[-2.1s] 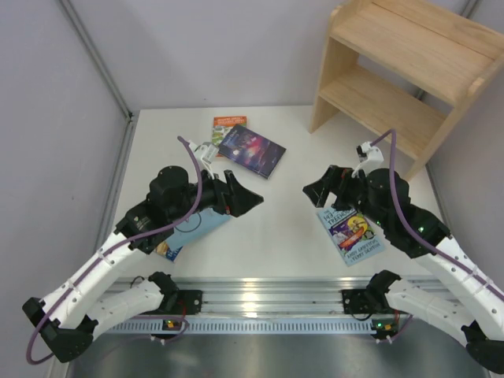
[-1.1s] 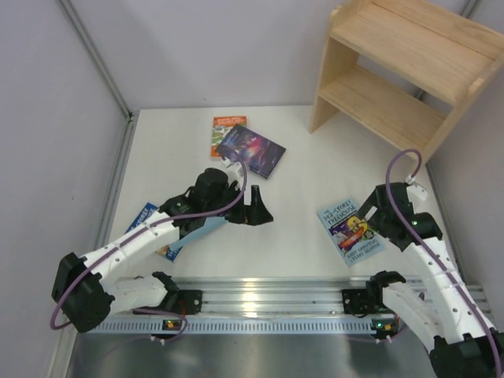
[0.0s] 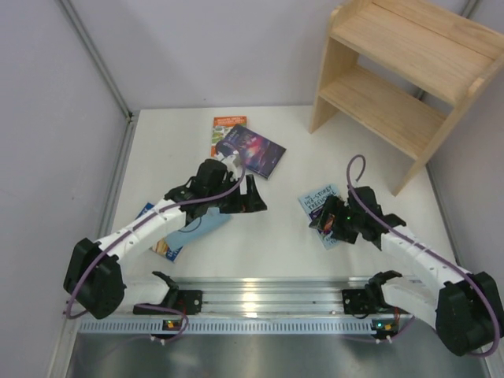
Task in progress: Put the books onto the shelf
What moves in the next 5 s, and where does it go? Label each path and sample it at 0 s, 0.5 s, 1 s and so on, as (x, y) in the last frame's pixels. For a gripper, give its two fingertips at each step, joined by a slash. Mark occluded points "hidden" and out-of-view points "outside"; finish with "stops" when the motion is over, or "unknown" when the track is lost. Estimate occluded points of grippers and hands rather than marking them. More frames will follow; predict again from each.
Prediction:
light blue Treehouse paperback: (330, 216) (330, 216) (315, 214) (298, 214) (292, 214) (290, 214) (289, 214) (286, 214) (282, 214) (277, 178) (285, 153)
robot's left gripper: (244, 208)/(265, 207) (260, 206)/(279, 203) (255, 217)/(274, 214) (261, 216)/(275, 214) (272, 220)/(281, 218) (270, 228)/(276, 227) (259, 226)/(275, 224) (269, 219)/(281, 215) (275, 214)/(277, 213) (272, 183)/(276, 181) (278, 155)/(281, 152)
robot's right gripper: (312, 224)/(332, 234) (336, 205)/(360, 213) (313, 218)/(329, 222) (311, 215)/(326, 219) (298, 210)/(309, 213) (296, 212)/(302, 214) (299, 213)/(300, 214) (297, 210)/(297, 211) (299, 208)/(310, 212) (287, 191)/(310, 184) (265, 203)/(289, 182)

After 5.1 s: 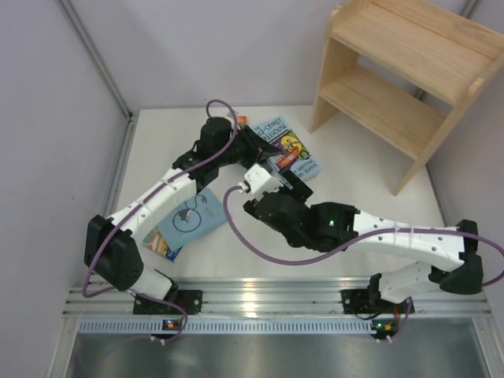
light blue Treehouse paperback: (287, 150) (284, 155) (283, 151) (297, 133) (338, 86) (435, 8) (396, 18) (386, 26) (386, 34) stops
robot's left gripper: (279, 154)/(281, 150) (277, 158)/(279, 154) (274, 156)/(276, 152) (266, 155)/(270, 142) (239, 156)/(248, 137) (238, 180)/(250, 165) (242, 182)/(255, 168) (245, 184)/(257, 169) (246, 183)/(257, 168) (245, 182)/(255, 167) (243, 185)/(254, 171)
robot's right gripper: (268, 200)/(290, 179) (285, 182)/(293, 174) (286, 178)/(288, 175) (307, 158)/(310, 155) (335, 111)/(338, 108) (436, 22)/(441, 20) (395, 45)/(399, 41) (393, 47)/(409, 38) (391, 52)/(411, 44) (396, 53)/(422, 50) (393, 64)/(416, 65)

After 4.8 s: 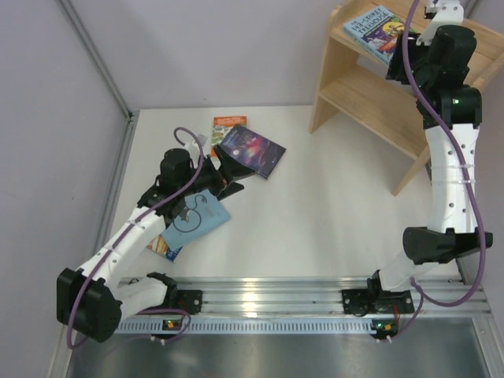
light blue Treehouse paperback: (386, 35) (386, 35) (386, 35) (385, 33) (384, 30) (384, 30) (382, 28) (380, 27) stops
robot's right gripper: (392, 61)/(416, 62) (392, 68)/(413, 69) (393, 66)/(409, 66) (394, 60)/(406, 60) (395, 57)/(406, 57) (394, 55)/(411, 56) (391, 55)/(398, 54) (391, 47)/(395, 47) (388, 45)/(388, 45) (370, 49)/(370, 49) (370, 48)/(371, 48)

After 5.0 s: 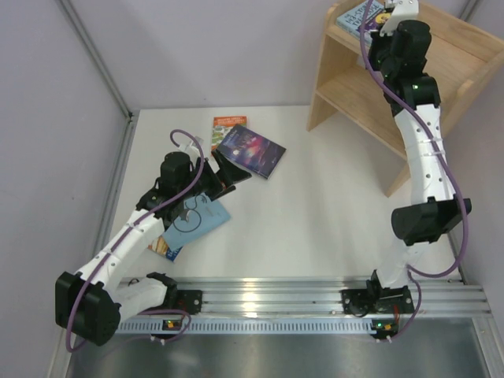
robot's left gripper: (235, 186)/(250, 174) (235, 186)/(249, 174) (234, 186)/(249, 173) (235, 187)/(250, 174) (234, 185)/(250, 173) (226, 187)/(243, 176) (210, 185)/(227, 171) (219, 174)/(233, 160) (228, 166)/(237, 152) (235, 156)/(236, 154) (239, 163)/(240, 161)
robot's right gripper: (370, 48)/(371, 48) (370, 44)/(370, 44) (356, 41)/(356, 41) (354, 32)/(354, 32) (352, 31)/(355, 31) (338, 65)/(354, 62) (280, 151)/(302, 156) (273, 161)/(291, 171) (283, 174)/(305, 176) (263, 194)/(285, 179) (261, 194)/(275, 173)

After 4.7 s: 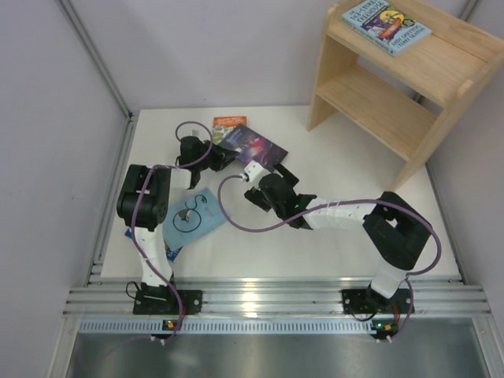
dark purple galaxy book: (253, 150) (258, 157) (263, 163) (281, 148) (323, 105) (349, 102) (355, 103) (356, 102) (358, 101) (360, 100) (362, 97)
robot's left gripper: (237, 155)/(237, 153) (241, 171)/(242, 168) (236, 176)/(239, 169) (211, 128)/(220, 112) (209, 169)/(220, 155) stops
robot's right gripper: (264, 193)/(282, 173) (259, 191)/(268, 174) (266, 180)/(267, 177) (290, 159)/(291, 155) (338, 116)/(339, 113) (360, 110)/(362, 106) (364, 111)/(370, 103) (358, 120)/(367, 110) (355, 120)/(367, 109) (355, 125)/(363, 117) (355, 118)/(361, 112)

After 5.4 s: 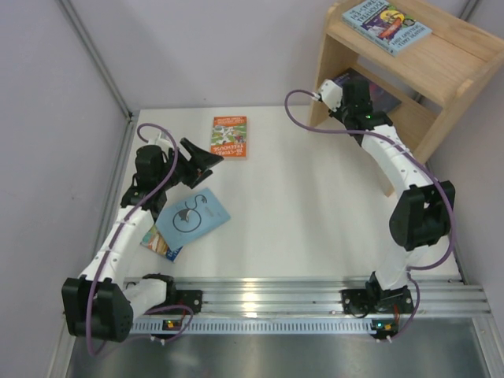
pale blue book with swan drawing: (191, 219) (191, 219) (191, 219) (191, 219) (191, 219) (191, 219) (191, 219) (191, 219) (191, 219) (194, 218) (202, 215)
robot's left gripper: (211, 170)/(221, 157) (211, 170)/(221, 157) (211, 170)/(221, 157) (211, 170)/(220, 157) (210, 171)/(220, 158) (209, 171)/(220, 158) (194, 171)/(209, 157) (175, 191)/(189, 175) (165, 203)/(180, 185) (163, 199)/(179, 182) (176, 199)/(191, 185)
robot's right gripper: (356, 117)/(361, 111) (355, 115)/(360, 109) (352, 114)/(356, 108) (352, 111)/(356, 107) (354, 108)/(357, 104) (353, 109)/(359, 102) (314, 123)/(330, 105) (250, 179)/(271, 183) (216, 217)/(229, 232) (205, 214)/(212, 227) (237, 210)/(237, 210)

